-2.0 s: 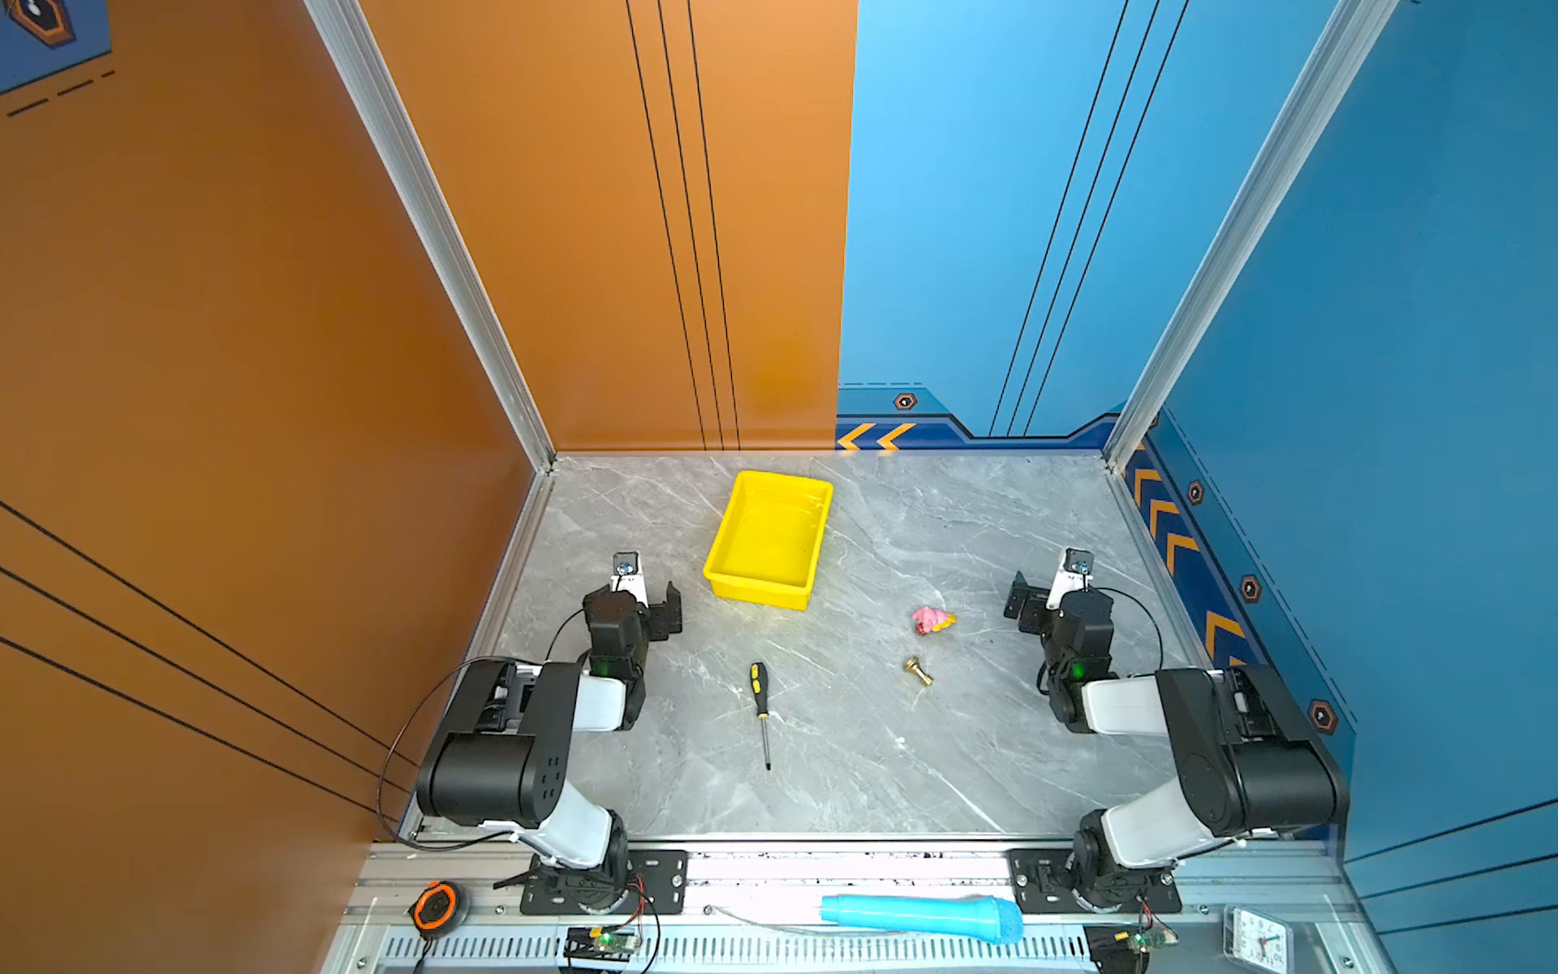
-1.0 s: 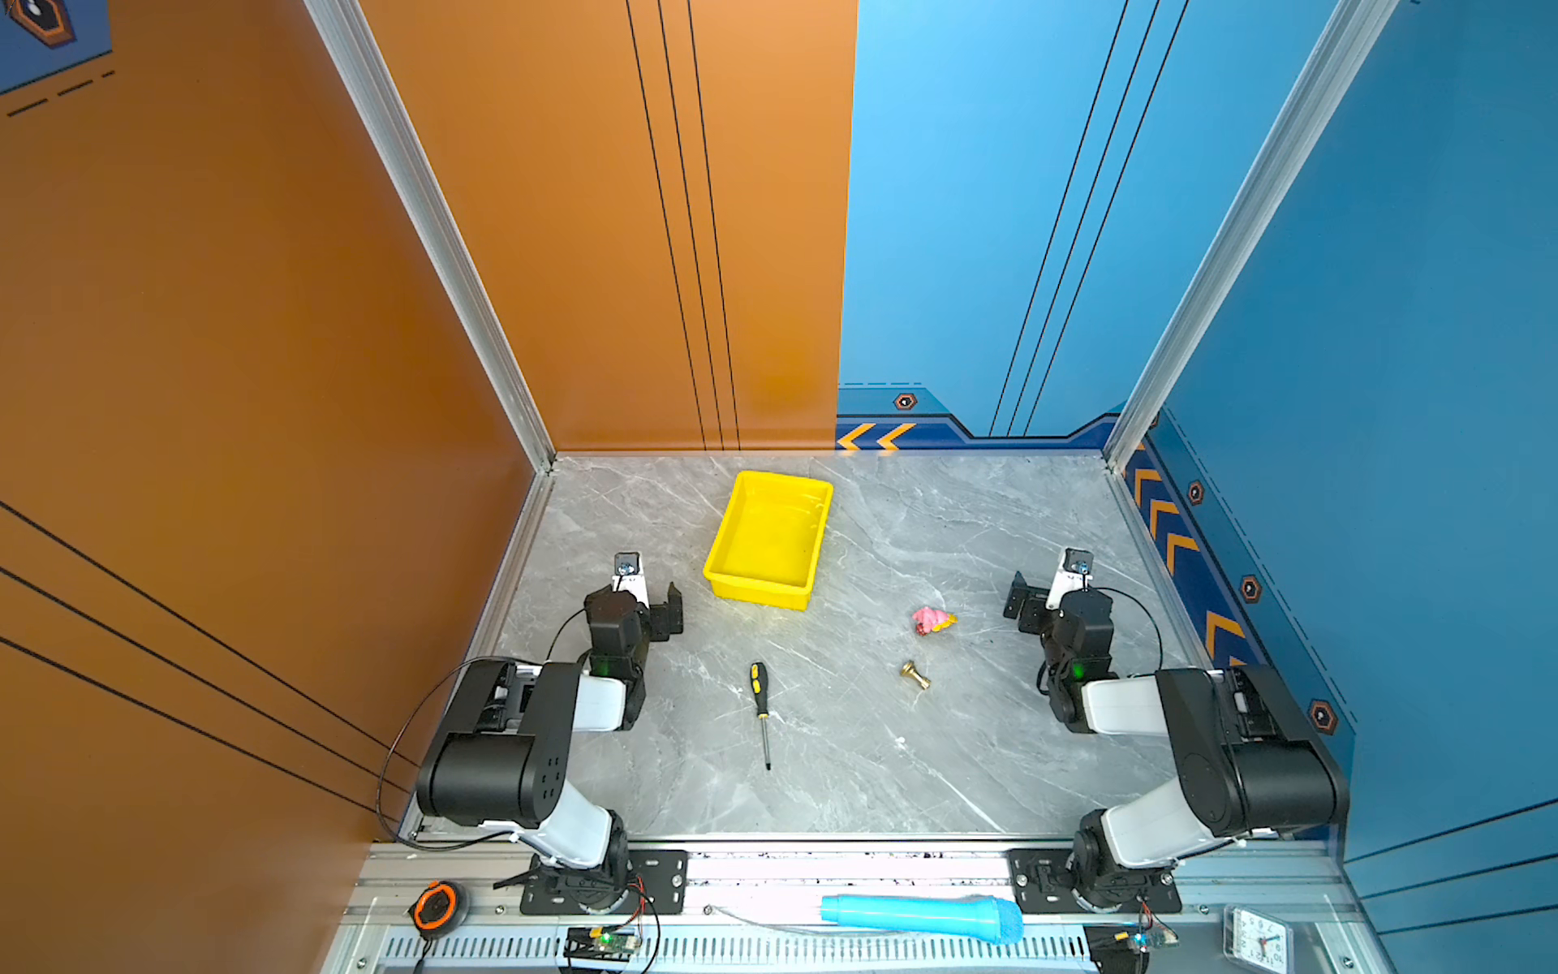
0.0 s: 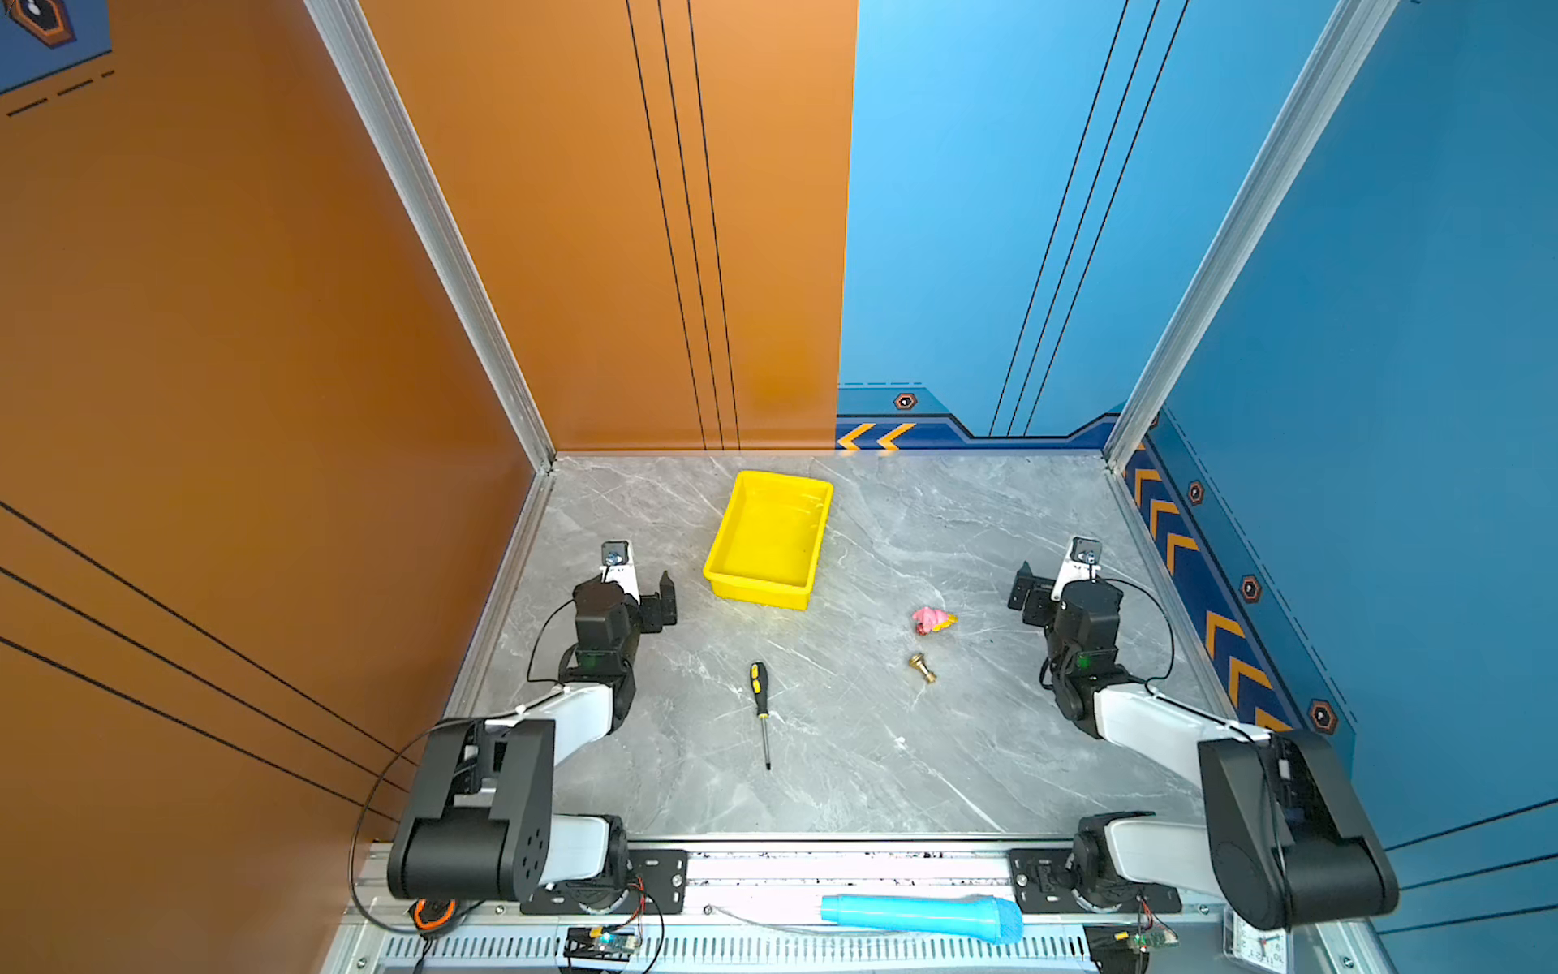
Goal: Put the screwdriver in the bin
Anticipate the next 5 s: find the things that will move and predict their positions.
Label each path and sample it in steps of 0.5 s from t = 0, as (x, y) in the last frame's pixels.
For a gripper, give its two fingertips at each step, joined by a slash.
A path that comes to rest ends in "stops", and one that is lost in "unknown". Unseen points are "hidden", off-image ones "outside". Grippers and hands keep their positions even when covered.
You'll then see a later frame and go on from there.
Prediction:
black and yellow screwdriver: (760, 706) (760, 706) (760, 706) (760, 706) (760, 706) (760, 706) (760, 706) (760, 706) (763, 683) (772, 603) (783, 563)
robot's left gripper: (606, 578)/(665, 576) (603, 574)/(663, 558) (658, 623)/(716, 608) (705, 661)/(763, 649) (726, 667)/(772, 655) (737, 678)/(778, 669) (742, 694)/(774, 689) (754, 693)/(768, 691) (753, 678)/(767, 676) (764, 573)/(778, 572) (782, 504)/(795, 505)
robot's right gripper: (1026, 565)/(1090, 578) (965, 549)/(1032, 559) (855, 610)/(920, 589) (815, 649)/(869, 612) (810, 715)/(841, 654) (819, 707)/(852, 650) (839, 683)/(879, 628) (874, 679)/(917, 628) (878, 672)/(921, 623) (854, 624)/(899, 580) (865, 587)/(914, 557)

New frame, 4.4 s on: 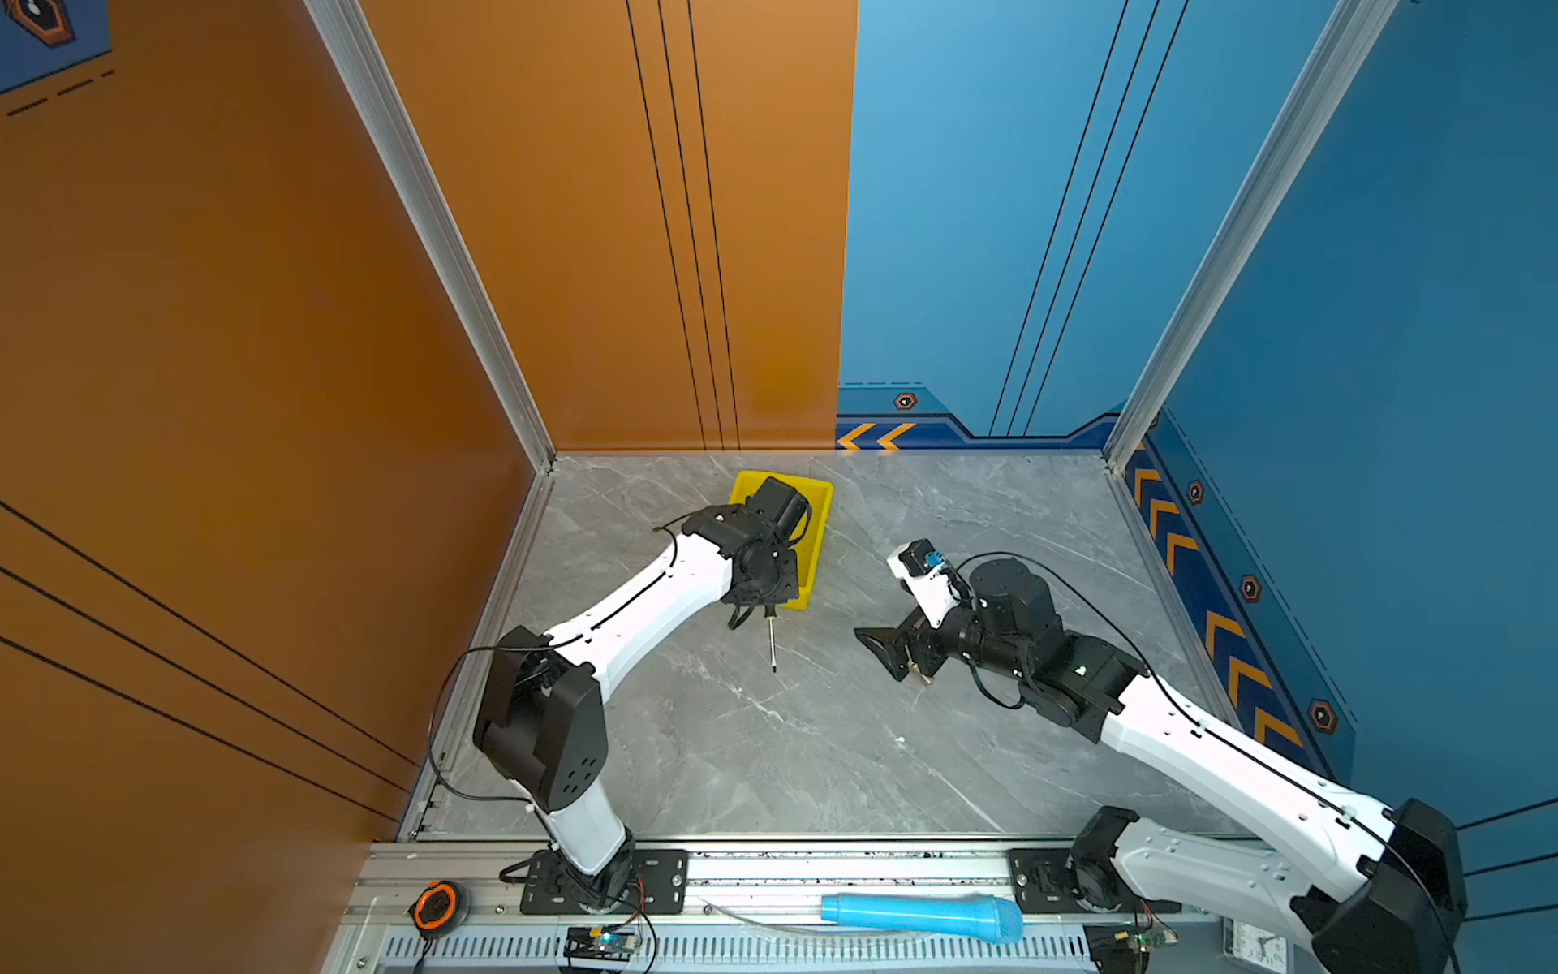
black and yellow screwdriver: (769, 611) (781, 571) (792, 531) (796, 511) (787, 523) (786, 537) stops
robot's left gripper: (763, 591)/(777, 590) (777, 514)/(790, 515) (795, 480)/(808, 482) (795, 484)/(807, 486) (785, 497)/(797, 499) (784, 514)/(796, 516) (784, 524)/(795, 525) (783, 535)/(795, 537) (783, 536)/(794, 536) (775, 535)/(801, 536) (763, 512)/(808, 514)
robot's right gripper: (857, 633)/(901, 587) (862, 594)/(910, 562) (867, 581)/(917, 559) (870, 581)/(921, 560) (873, 586)/(925, 567) (875, 589)/(927, 569) (874, 590)/(926, 570) (872, 590)/(924, 571) (872, 590)/(924, 570) (879, 582)/(931, 565) (884, 577)/(937, 558)

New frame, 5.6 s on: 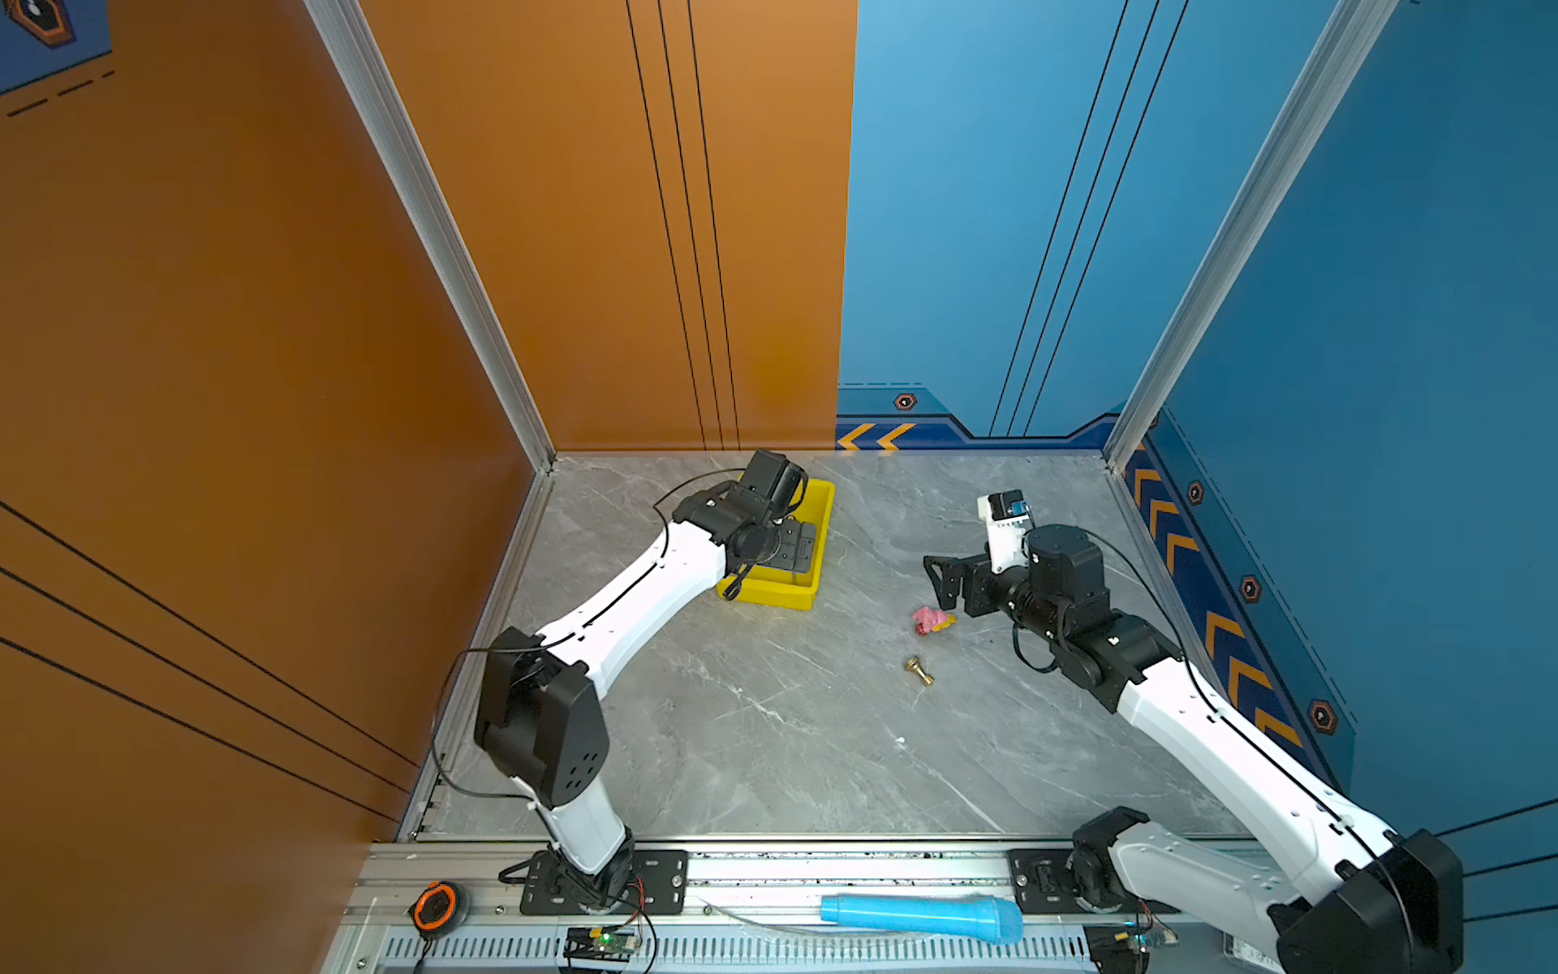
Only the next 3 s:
robot's left gripper: (740, 536)/(800, 547) (662, 598)/(725, 602) (596, 632)/(661, 625) (579, 620)/(640, 606) (594, 595)/(653, 586) (599, 592)/(657, 584) (605, 590)/(663, 584)
robot's right gripper: (926, 561)/(984, 548) (986, 589)/(1052, 586) (1023, 601)/(1088, 610) (1018, 591)/(1080, 601) (1025, 584)/(1084, 596) stops

